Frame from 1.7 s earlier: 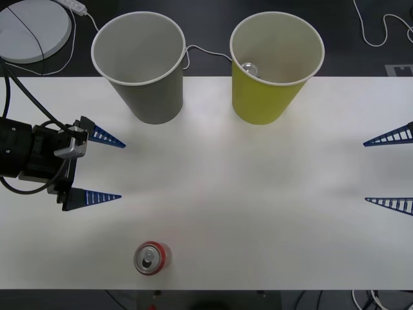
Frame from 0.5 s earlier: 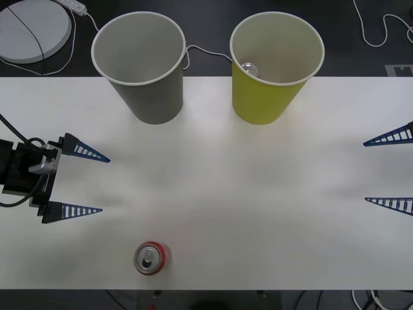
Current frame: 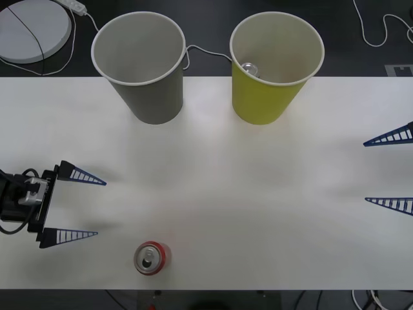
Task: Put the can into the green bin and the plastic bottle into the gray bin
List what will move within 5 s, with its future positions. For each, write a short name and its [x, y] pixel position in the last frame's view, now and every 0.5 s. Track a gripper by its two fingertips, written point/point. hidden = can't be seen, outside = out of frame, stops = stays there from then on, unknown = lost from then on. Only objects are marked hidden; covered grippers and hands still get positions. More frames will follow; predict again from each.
red soda can: [152, 258] [152, 258] [152, 258] [152, 258] [152, 258] [152, 257] [155, 252] [157, 240] [147, 226] [128, 206] [112, 188]
left gripper: [106, 184]/[98, 233] [108, 205]/[99, 255] [117, 221]/[106, 273] [138, 224]/[130, 276] [157, 226]/[153, 277] [170, 225]/[168, 275] [173, 227]/[173, 268] [169, 226]/[170, 255] [157, 211]/[159, 240] [138, 191]/[140, 218] [123, 174]/[125, 200]

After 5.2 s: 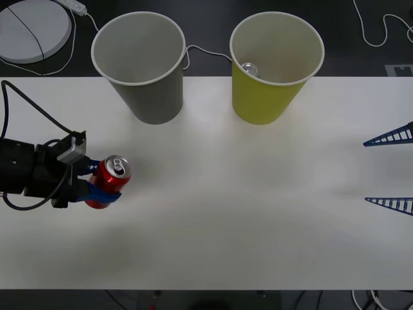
red soda can: [107, 182] [109, 171] [111, 166] [112, 134] [143, 92] [203, 49] [261, 24] [288, 13] [291, 15] [271, 82] [267, 74]
left gripper: [119, 169]/[121, 194] [121, 159]/[124, 183] [124, 153]/[127, 180] [125, 125]/[126, 153] [156, 86]/[157, 114] [212, 44]/[218, 71] [268, 18]/[274, 43] [294, 5]/[304, 27] [297, 9]/[306, 30] [287, 0]/[318, 37] [289, 0]/[294, 32]

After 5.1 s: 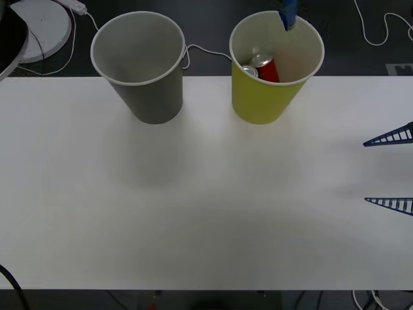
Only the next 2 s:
left gripper: [290, 0]/[288, 30] [193, 10]/[212, 54] [134, 50]/[144, 96] [98, 87]/[100, 137] [83, 114]/[77, 169]

